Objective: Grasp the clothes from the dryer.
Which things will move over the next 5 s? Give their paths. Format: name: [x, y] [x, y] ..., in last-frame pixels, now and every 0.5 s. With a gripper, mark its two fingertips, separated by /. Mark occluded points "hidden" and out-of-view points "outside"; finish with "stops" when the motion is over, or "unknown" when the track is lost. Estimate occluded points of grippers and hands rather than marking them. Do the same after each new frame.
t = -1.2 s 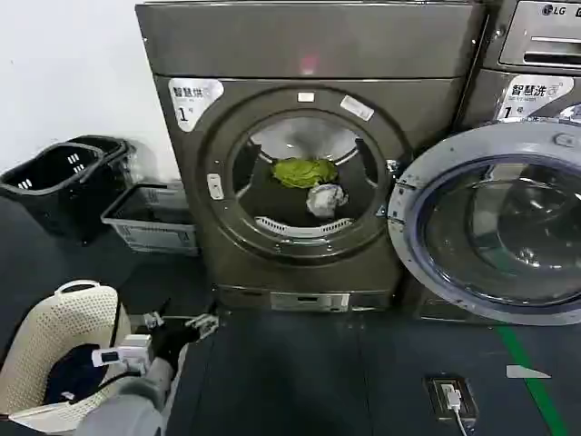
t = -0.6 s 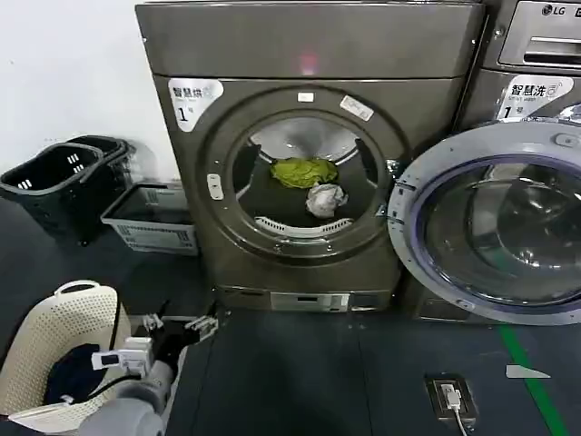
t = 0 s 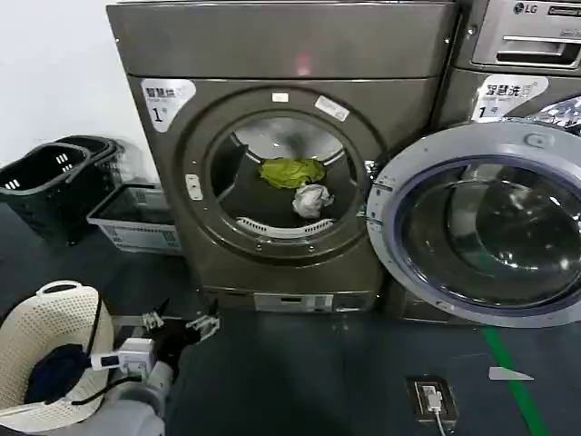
white crumpled cloth: [311, 200] [297, 200] [285, 200] [286, 206] [285, 216] [282, 225] [284, 237] [283, 250] [283, 264] [282, 273] [281, 274]
robot's left gripper: [177, 299]/[214, 300] [179, 298]/[215, 300] [182, 298]/[219, 301] [189, 295]/[225, 298] [194, 295]/[229, 298] [199, 297]/[233, 300] [200, 297]/[234, 300] [198, 298]/[233, 301] [198, 299]/[233, 301] [210, 277]/[243, 279] [233, 234]/[262, 237]

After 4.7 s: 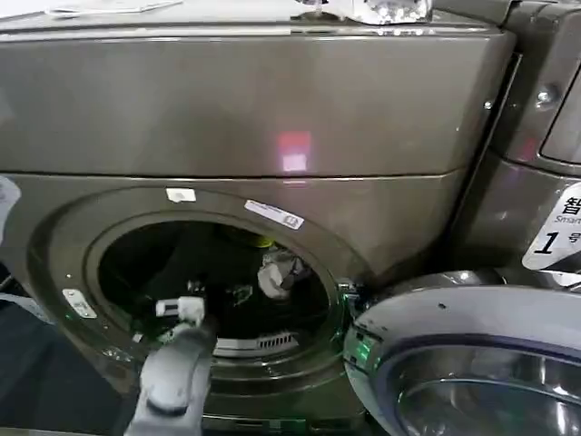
white crumpled cloth: [281, 274] [281, 274] [281, 274] [281, 274] [284, 274] [288, 274] [284, 267] [275, 253] [266, 240] [261, 236] [258, 237]
robot's left gripper: [221, 260]/[252, 262] [246, 222]/[271, 233] [269, 234]/[272, 261] [275, 243]/[273, 270] [276, 257]/[276, 283] [281, 262]/[282, 287] [288, 282]/[288, 282] [289, 270]/[289, 270] [279, 203]/[279, 203] [243, 185]/[243, 185] [234, 190]/[234, 190]

